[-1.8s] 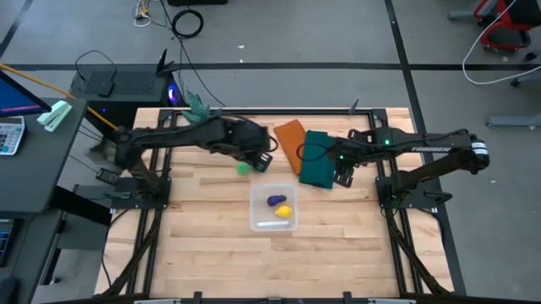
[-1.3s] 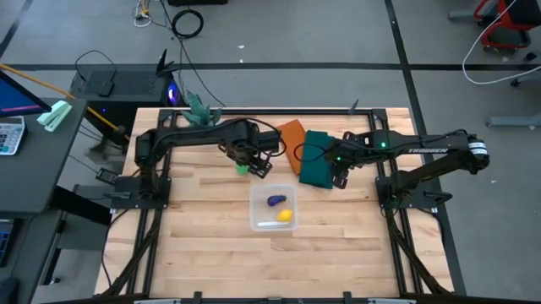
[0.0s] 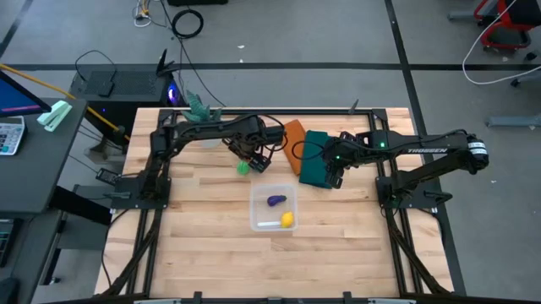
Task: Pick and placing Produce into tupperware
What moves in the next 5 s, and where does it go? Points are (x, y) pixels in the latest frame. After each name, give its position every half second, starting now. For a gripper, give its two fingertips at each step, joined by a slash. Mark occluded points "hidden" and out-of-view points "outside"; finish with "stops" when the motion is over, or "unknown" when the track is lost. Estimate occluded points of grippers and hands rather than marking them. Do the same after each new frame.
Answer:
robot's left gripper: (238, 155)/(249, 164) (237, 155)/(249, 163) (238, 154)/(249, 162) (228, 163)/(239, 172) (236, 166)/(246, 174) (238, 163)/(249, 172) stops

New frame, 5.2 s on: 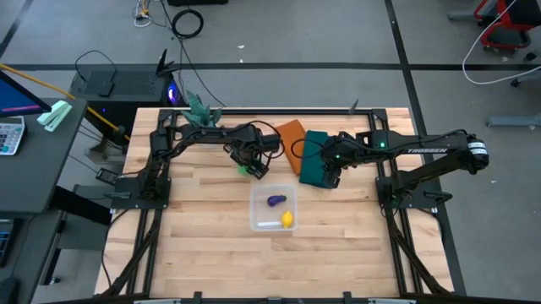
green toy grapes: (243, 168) (242, 169) (243, 166) hidden hidden hidden hidden (260, 198) stops
robot's left gripper: (241, 164)/(248, 170) (236, 165)/(242, 171) (244, 163)/(251, 169) (263, 183)/(269, 188) (261, 195)/(266, 200) (260, 193)/(265, 199) (259, 192)/(265, 198) (259, 190)/(265, 198) (258, 172)/(266, 179) (257, 160)/(266, 166) (258, 159)/(268, 164)

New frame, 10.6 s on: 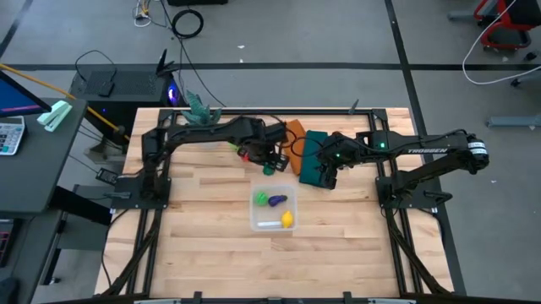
dark green toy avocado: (269, 168) (269, 189) hidden hidden hidden (260, 211) stops
robot's left gripper: (266, 166)/(274, 169) (267, 189)/(275, 193) (265, 198)/(273, 203) (261, 203)/(269, 208) (261, 207)/(269, 212) (259, 206)/(267, 212) (257, 206)/(267, 213) (258, 199)/(270, 206) (244, 167)/(256, 172) (225, 162)/(238, 168) (233, 164)/(241, 168)
robot's right gripper: (314, 168)/(317, 159) (314, 168)/(317, 159) (315, 169)/(318, 159) (315, 169)/(318, 159) (315, 169)/(318, 160) (315, 169)/(318, 160) (315, 169)/(318, 160) (315, 169)/(318, 160) (314, 168)/(317, 159) (300, 174)/(303, 165) (294, 173)/(297, 164)

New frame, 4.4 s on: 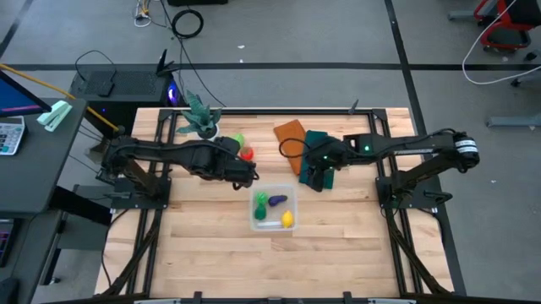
robot's left gripper: (226, 162)/(238, 168) (228, 163)/(237, 168) (238, 152)/(246, 155) (243, 147)/(253, 154) (243, 150)/(252, 160) (245, 147)/(254, 157) (247, 144)/(255, 157) (249, 143)/(258, 158) (248, 139)/(255, 154) (251, 138)/(257, 153) (245, 144)/(250, 159)

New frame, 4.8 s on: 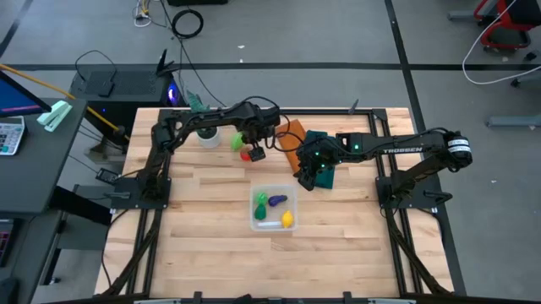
red toy tomato: (247, 154) (247, 155) (247, 156) (247, 156) (247, 158) (248, 161) (252, 166) (265, 183) (274, 197) (275, 205) (274, 210)
robot's left gripper: (250, 139)/(255, 154) (246, 148)/(251, 162) (247, 152)/(251, 166) (249, 153)/(252, 165) (245, 154)/(249, 166) (236, 159)/(240, 171) (254, 158)/(259, 170) (269, 173)/(275, 186) (278, 189)/(286, 202) (276, 199)/(285, 211) (274, 205)/(282, 217)
robot's right gripper: (294, 175)/(297, 168) (294, 175)/(297, 168) (294, 175)/(297, 168) (293, 175)/(297, 168) (293, 175)/(297, 168) (295, 175)/(298, 167) (318, 157)/(322, 150) (339, 151)/(343, 144) (338, 170)/(340, 162) (339, 177)/(341, 168) (339, 176)/(341, 167)

